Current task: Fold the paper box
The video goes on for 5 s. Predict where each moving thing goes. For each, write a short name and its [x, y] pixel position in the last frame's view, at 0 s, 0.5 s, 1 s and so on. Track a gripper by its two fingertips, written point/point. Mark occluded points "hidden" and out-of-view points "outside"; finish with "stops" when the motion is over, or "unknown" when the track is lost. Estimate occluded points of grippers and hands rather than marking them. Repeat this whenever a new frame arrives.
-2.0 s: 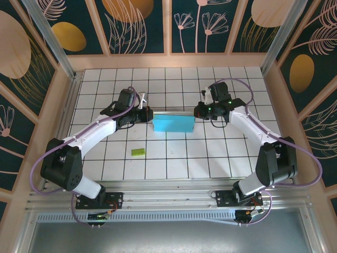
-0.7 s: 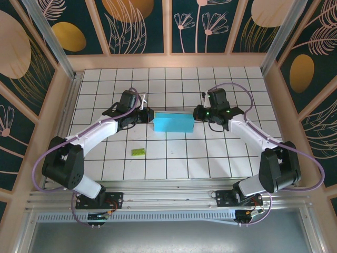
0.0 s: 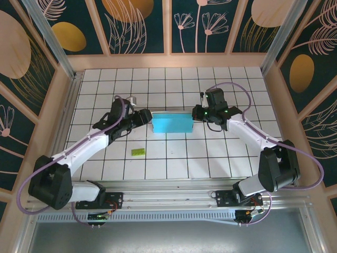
robot's left gripper: [142, 117]/[150, 114] [145, 120]/[152, 107] [150, 122]/[153, 109] [150, 120]/[152, 113] [150, 121]/[152, 113] [151, 121]/[152, 113] [152, 120]/[155, 111] [150, 117]/[154, 108] [143, 114]/[150, 106] [148, 110]/[155, 104] [146, 107]/[156, 106]
robot's right gripper: [193, 114]/[194, 114] [193, 114]/[193, 114] [192, 115]/[192, 115] [191, 116]/[192, 116] [190, 120]/[193, 121] [194, 120]/[198, 122] [197, 102]/[202, 106] [192, 100]/[197, 103] stops

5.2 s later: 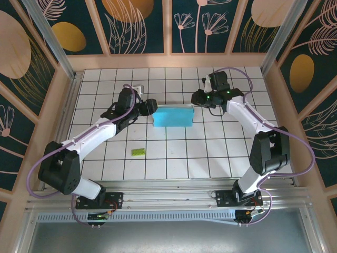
robot's left gripper: [145, 104]/[155, 103] [147, 105]/[155, 105] [147, 106]/[155, 105] [148, 108]/[156, 108] [150, 109]/[155, 108] [151, 104]/[154, 104] [152, 104]/[154, 103] [153, 104]/[154, 104] [153, 106]/[154, 106] [153, 109]/[153, 109] [154, 113]/[154, 113]
robot's right gripper: [192, 100]/[196, 101] [193, 107]/[196, 107] [194, 108]/[195, 108] [194, 108]/[195, 108] [194, 108]/[195, 108] [194, 108]/[195, 108] [194, 108]/[195, 108] [194, 108]/[194, 108] [194, 109]/[194, 109] [194, 112]/[194, 112] [197, 113]/[197, 113]

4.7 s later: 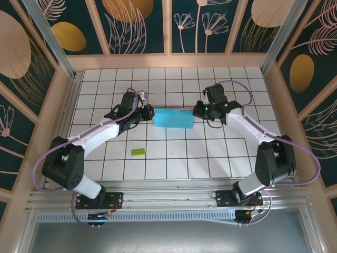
robot's right gripper: [195, 112]/[195, 112] [198, 113]/[198, 113] [198, 114]/[201, 115] [199, 104]/[206, 109] [196, 112]/[200, 121] [197, 111]/[199, 120] [197, 111]/[199, 118] [201, 109]/[203, 118] [200, 108]/[202, 117] [198, 107]/[200, 115] [199, 110]/[200, 115]

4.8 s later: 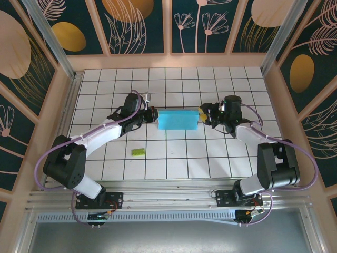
blue paper box: [179, 120] [178, 119] [178, 119] [175, 119] [175, 119] [174, 119] [174, 119] [174, 122] [175, 134] [176, 139] [175, 125]
robot's left gripper: [157, 113]/[157, 113] [157, 113]/[157, 113] [157, 113]/[157, 113] [154, 113]/[157, 113] [143, 110]/[154, 106] [149, 112]/[157, 107] [150, 114]/[153, 110] [151, 115]/[151, 115] [151, 141]/[155, 137] [153, 146]/[161, 141] [158, 131]/[163, 128]
robot's right gripper: [199, 109]/[200, 115] [198, 109]/[199, 116] [198, 110]/[199, 114] [196, 111]/[196, 113] [196, 111]/[196, 113] [196, 111]/[196, 113] [195, 112]/[195, 113] [194, 114]/[194, 115] [200, 138]/[202, 140] [193, 140]/[198, 144] [192, 131]/[196, 134]

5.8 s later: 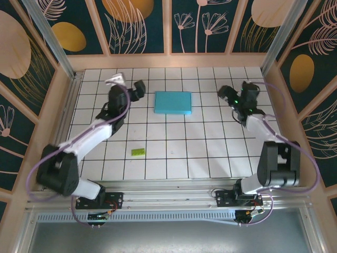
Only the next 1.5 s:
robot's left gripper: [122, 87]/[139, 82] [85, 120]/[103, 114] [90, 117]/[109, 114] [90, 117]/[109, 114]
robot's right gripper: [221, 91]/[233, 100] [229, 117]/[246, 121] [225, 117]/[242, 118] [225, 114]/[243, 115]

